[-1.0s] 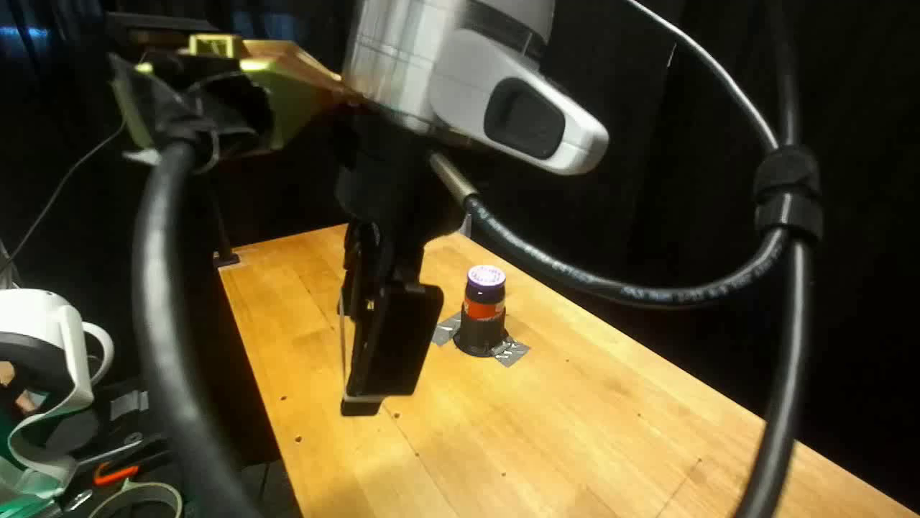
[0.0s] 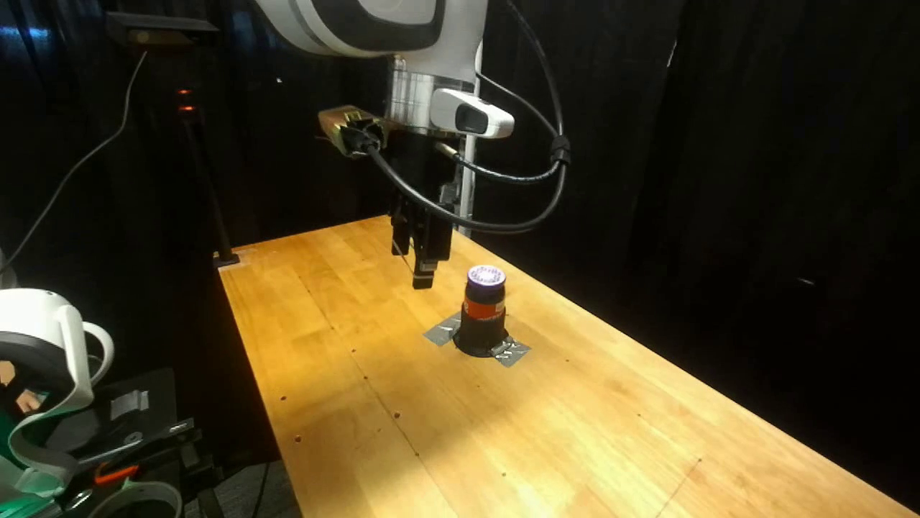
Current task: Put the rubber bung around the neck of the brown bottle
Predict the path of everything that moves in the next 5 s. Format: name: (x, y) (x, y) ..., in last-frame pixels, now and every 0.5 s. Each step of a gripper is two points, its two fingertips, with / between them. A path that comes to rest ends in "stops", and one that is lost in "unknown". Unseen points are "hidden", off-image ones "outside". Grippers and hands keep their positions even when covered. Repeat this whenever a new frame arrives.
thin rubber band: (411, 263) (457, 257) (479, 256) (491, 269) (492, 281) (491, 281) (496, 286) (491, 289) (484, 291) (480, 291) hidden
gripper: (423, 288)/(401, 257) (472, 277)/(447, 251) (495, 273)/(467, 251) (513, 282)/(485, 259) (509, 300)/(478, 277) (509, 299)/(476, 277) (514, 303)/(481, 281) (511, 308)/(478, 284) (502, 310)/(471, 284) (491, 316)/(461, 287) (481, 340)/(461, 319)

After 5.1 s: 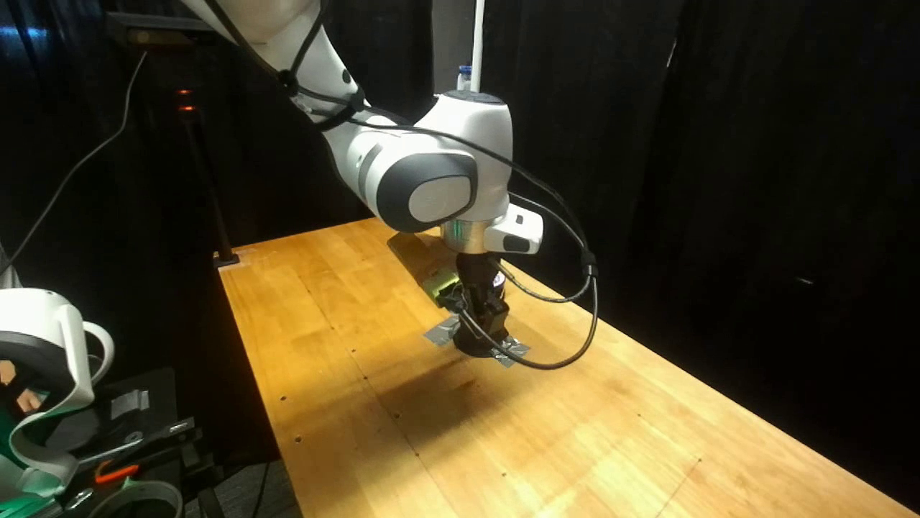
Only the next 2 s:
gripper: (481, 340)/(464, 321) (475, 331)/(474, 329) (468, 304)/(466, 301) (463, 309)/(460, 306) (450, 310)/(445, 306)

